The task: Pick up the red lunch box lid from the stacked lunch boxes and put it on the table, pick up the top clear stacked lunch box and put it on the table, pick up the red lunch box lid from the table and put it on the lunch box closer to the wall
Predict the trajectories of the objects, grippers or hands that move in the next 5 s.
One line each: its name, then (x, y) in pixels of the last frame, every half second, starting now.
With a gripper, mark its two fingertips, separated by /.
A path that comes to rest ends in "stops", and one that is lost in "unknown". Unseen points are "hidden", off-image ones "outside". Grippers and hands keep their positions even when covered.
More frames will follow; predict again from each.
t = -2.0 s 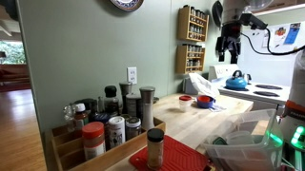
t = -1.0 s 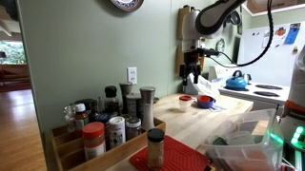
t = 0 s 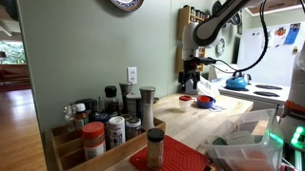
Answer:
red lunch box lid: (185, 98) (185, 98) (185, 98) (185, 98) (185, 98) (185, 98) (185, 98) (185, 97) (184, 96) (181, 93) (173, 100)
gripper: (194, 89)/(184, 91) (193, 94)/(183, 96) (191, 96)/(182, 99) (191, 96)/(182, 99) (191, 97)/(182, 100) (190, 98)/(182, 100) (189, 98)/(182, 100) (189, 97)/(182, 99) (188, 96)/(181, 98) (185, 93)/(178, 95) (178, 100)/(171, 102)

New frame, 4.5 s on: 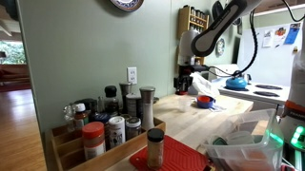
red lunch box lid: (182, 93) (174, 100) (172, 106) (170, 113) (166, 118) stops
gripper: (185, 93)/(178, 95) (178, 99)/(171, 101) (176, 110)/(169, 111) (175, 112)/(166, 113) (175, 100)/(165, 101) (184, 92)/(174, 93) (186, 95)/(178, 96) (186, 97)/(181, 98) (185, 99)/(181, 100) (183, 100)/(183, 100) (183, 95)/(183, 95)

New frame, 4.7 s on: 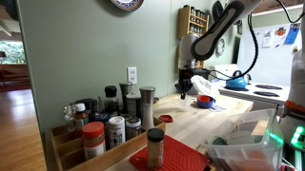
clear plastic lunch box: (185, 103) (187, 96) (189, 91) (198, 99) (207, 107) (209, 109) stops
gripper: (183, 99)/(183, 99) (184, 92)/(184, 92) (186, 87)/(185, 87) (198, 92)/(198, 92) (206, 103)/(206, 103) (205, 102)/(201, 103) (197, 96)/(185, 97) (196, 95)/(182, 96) (185, 102)/(171, 101) (175, 113)/(161, 115) (171, 117)/(158, 119)

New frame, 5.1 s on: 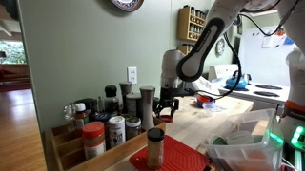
red lunch box lid: (166, 118) (165, 118) (165, 109) (172, 98) (173, 97) (176, 98) (180, 98) (183, 98) stops
gripper: (171, 117)/(158, 119) (169, 117)/(159, 119) (169, 109)/(159, 111) (177, 96)/(168, 98) (176, 96)/(167, 98) (178, 96)/(171, 98) (182, 97)/(176, 99) (185, 98)/(179, 100) stops

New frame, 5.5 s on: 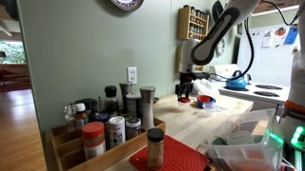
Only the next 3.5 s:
gripper: (186, 99)/(180, 101) (185, 99)/(179, 101) (185, 99)/(178, 101) (184, 99)/(177, 100) (186, 98)/(177, 100) (186, 93)/(177, 94) (189, 76)/(181, 78) (189, 67)/(182, 69)

